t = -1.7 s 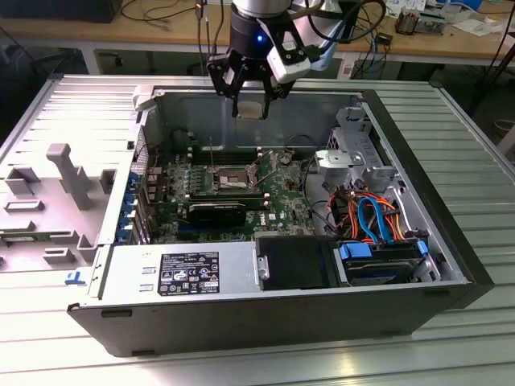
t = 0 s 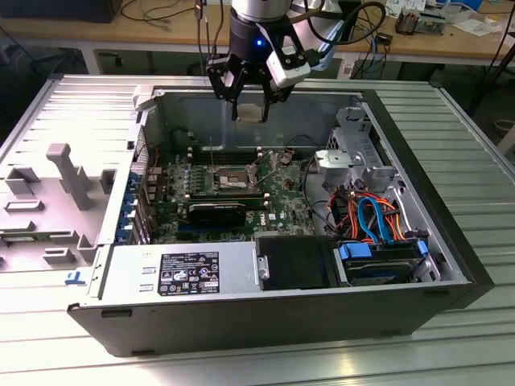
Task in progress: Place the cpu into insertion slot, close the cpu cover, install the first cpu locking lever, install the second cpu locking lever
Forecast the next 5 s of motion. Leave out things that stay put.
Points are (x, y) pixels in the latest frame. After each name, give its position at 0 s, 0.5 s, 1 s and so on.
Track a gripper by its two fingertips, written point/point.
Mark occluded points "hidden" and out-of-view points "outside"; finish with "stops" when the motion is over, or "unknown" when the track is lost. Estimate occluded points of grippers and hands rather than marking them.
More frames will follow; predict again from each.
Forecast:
silver CPU chip: (249, 113) (249, 114) (249, 115) (249, 118) (249, 120) (249, 123) (249, 125) (248, 127) stops
gripper: (262, 118)/(236, 117) (262, 118)/(236, 117) (262, 119)/(236, 119) (262, 120)/(236, 119) (262, 123)/(236, 122) (262, 124)/(236, 123) (262, 125)/(236, 124) (261, 133)/(236, 132) stops

